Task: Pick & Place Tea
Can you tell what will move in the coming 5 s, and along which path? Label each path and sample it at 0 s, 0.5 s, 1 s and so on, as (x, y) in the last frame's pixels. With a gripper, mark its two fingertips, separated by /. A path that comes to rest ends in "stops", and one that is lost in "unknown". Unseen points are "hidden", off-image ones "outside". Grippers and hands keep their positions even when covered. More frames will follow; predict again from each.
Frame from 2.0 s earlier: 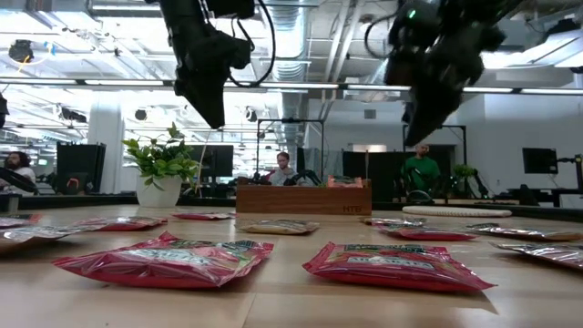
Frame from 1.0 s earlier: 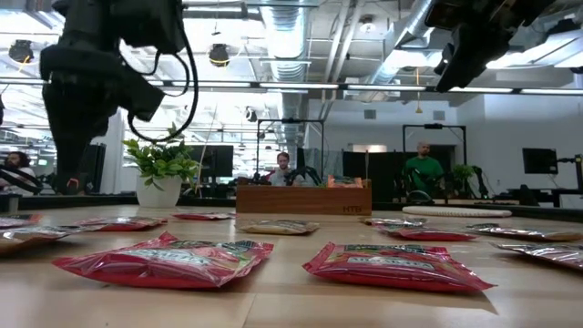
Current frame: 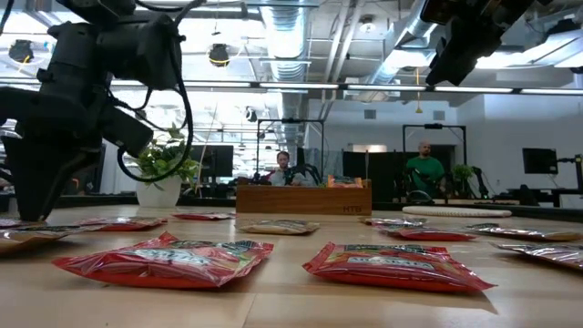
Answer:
orange tea packet: (7, 224) (8, 223) (2, 222) (2, 222) (2, 222) (2, 222) (3, 222) (21, 220) (84, 168) (207, 82) (295, 64)
robot's left gripper: (35, 218)/(26, 218) (33, 221)/(25, 222) (37, 204)/(27, 204) (36, 216)/(26, 217) (31, 202)/(20, 202) (19, 215)/(5, 216) (21, 228)/(8, 229) (35, 229)/(34, 229) (49, 178)/(49, 178) (202, 49)/(202, 49) (290, 55)/(290, 55)
robot's right gripper: (428, 81)/(428, 82) (426, 80)/(426, 80) (424, 79)/(424, 79) (423, 77)/(423, 77) (421, 75)/(421, 76) (421, 76)/(421, 76) (420, 74)/(420, 74) (416, 71)/(416, 71) (413, 67)/(413, 67) (362, 20)/(361, 25) (325, 23)/(322, 33)

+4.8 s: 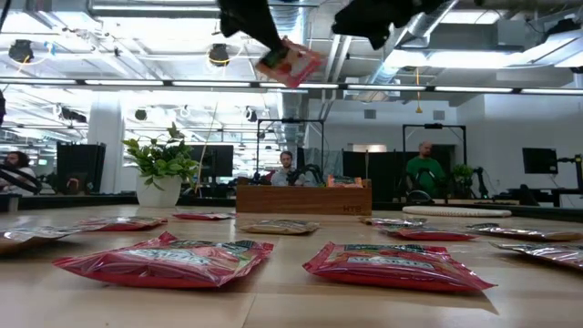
orange tea packet: (290, 62) (302, 68) (312, 72) (317, 70) (320, 68) (323, 75) (331, 108) (343, 146) (348, 154) stops
robot's left gripper: (272, 44)/(272, 44) (309, 45)/(309, 45) (311, 46)/(311, 46) (318, 40)/(318, 40) (319, 39)/(319, 39) (317, 42)/(317, 42) (282, 63)/(284, 63) (214, 99)/(216, 101) (168, 114)/(171, 114) (158, 110)/(161, 110) (152, 115)/(155, 113)
robot's right gripper: (336, 20)/(333, 29) (319, 44)/(317, 54) (318, 41)/(317, 50) (321, 52)/(320, 57) (322, 55)/(322, 55) (323, 62)/(323, 62) (329, 87)/(329, 87) (338, 131)/(338, 131) (350, 145)/(350, 145) (352, 146)/(352, 146) (343, 134)/(343, 134)

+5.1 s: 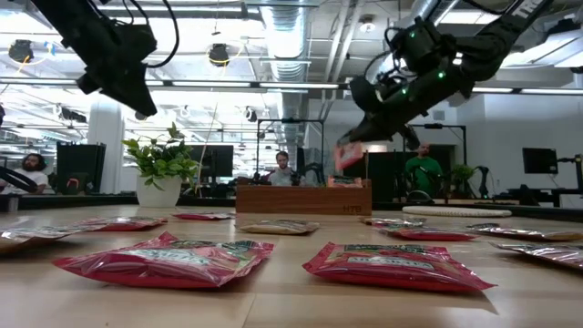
orange tea packet: (348, 153) (340, 169) (342, 179) (345, 180) (344, 183) (343, 185) stops
robot's left gripper: (152, 114)/(155, 113) (158, 111)/(161, 110) (158, 111)/(161, 109) (162, 108)/(165, 107) (164, 107)/(166, 105) (164, 107)/(166, 105) (165, 106)/(168, 104) (167, 104)/(170, 102) (168, 104)/(171, 101) stops
robot's right gripper: (350, 140)/(350, 140) (336, 161)/(336, 161) (349, 167)/(349, 167) (350, 167)/(350, 167) (348, 166)/(352, 168) (344, 162)/(347, 164) (347, 169)/(347, 169) (333, 176)/(333, 176) (333, 177)/(333, 177) (334, 169)/(334, 169) (432, 131)/(432, 131)

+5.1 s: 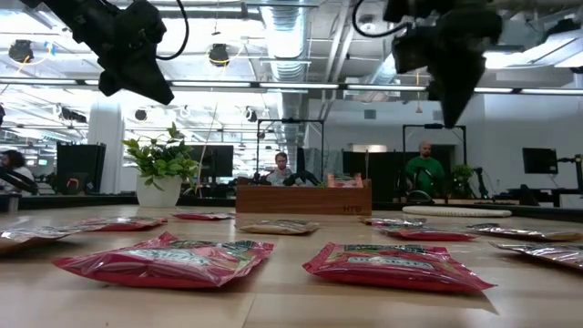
tan tea packet: (523, 232) (522, 232) (521, 232) (520, 231) (480, 193) (439, 154) (390, 140) (327, 160) (302, 170) stops
robot's left gripper: (171, 101)/(173, 98) (170, 101)/(172, 97) (169, 103)/(171, 99) (169, 119)/(171, 115) stops
robot's right gripper: (446, 128)/(446, 128) (489, 164)/(479, 171) (506, 219)/(493, 220) (513, 235)/(501, 235) (509, 235)/(508, 235) (519, 178)/(519, 178) (377, 105)/(377, 105) (317, 138)/(317, 138) (320, 159)/(320, 159) stops

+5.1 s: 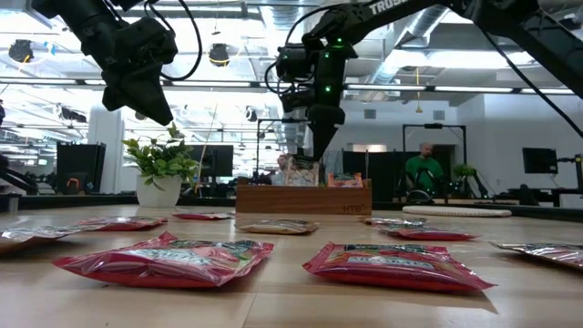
tan tea packet: (302, 174) (302, 181) (302, 188) (302, 194) stops
tan tea packet: (394, 222) (394, 222) (394, 222) (394, 222) (394, 222) (394, 222) (398, 222) (403, 222) (408, 222) stops
robot's right gripper: (316, 160)/(316, 160) (318, 161)/(318, 161) (318, 161)/(317, 160) (355, 139)/(354, 144) (433, 176)/(428, 181) (433, 161)/(438, 167) (408, 188)/(420, 192) (410, 220)/(423, 223) (404, 204)/(415, 207) (422, 199)/(432, 200) (423, 212)/(433, 213)

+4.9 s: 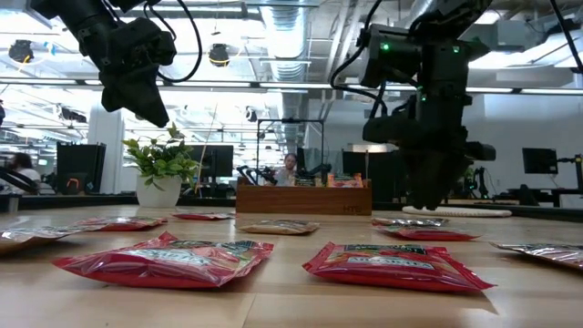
tan tea packet: (410, 222) (414, 219) (411, 220) (407, 221) (407, 222) (407, 222) (407, 222) (403, 219) (411, 218) (402, 188) (376, 144)
robot's left gripper: (166, 124)/(168, 121) (166, 124)/(168, 121) (171, 121)/(173, 118) (171, 121)/(173, 118) (171, 121)/(173, 118) (171, 121)/(173, 118) (171, 121)/(173, 118) (172, 120)/(174, 117) (173, 120)/(175, 117) (179, 115)/(181, 112) (179, 115)/(181, 112)
robot's right gripper: (419, 208)/(429, 209) (435, 224)/(445, 224) (430, 220)/(437, 221) (428, 219)/(435, 220) (409, 201)/(415, 203) (420, 200)/(426, 201) (417, 208)/(422, 208) (423, 233)/(429, 233) (428, 232)/(429, 232) (420, 180)/(420, 180) (352, 104)/(352, 104)

